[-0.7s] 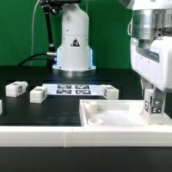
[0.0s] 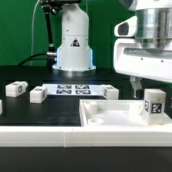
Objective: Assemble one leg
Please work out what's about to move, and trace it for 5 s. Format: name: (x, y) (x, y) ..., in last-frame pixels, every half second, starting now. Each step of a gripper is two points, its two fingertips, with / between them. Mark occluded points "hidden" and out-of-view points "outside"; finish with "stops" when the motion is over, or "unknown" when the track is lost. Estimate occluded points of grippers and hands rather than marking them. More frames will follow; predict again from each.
gripper: (142, 99)/(169, 106) (142, 101)/outside (141, 102)/outside (142, 102)/outside (149, 102)/(164, 102) (148, 102)/(164, 103) (148, 101)/(161, 104) (151, 100)/(159, 104) (150, 99)/(160, 106) (145, 99)/(170, 107) (141, 100)/outside

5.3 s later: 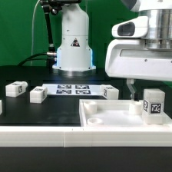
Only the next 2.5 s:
white table leg with tags: (153, 107) (153, 107) (152, 107) (150, 107) (139, 106) (140, 106)
white square tabletop: (121, 116) (121, 116) (120, 116) (119, 115) (110, 113) (112, 114)
gripper: (140, 101)/outside (136, 102)/(170, 103) (144, 103)/(162, 103) (143, 102)/(159, 104) (131, 101)/(146, 104) (123, 99)/(152, 105)

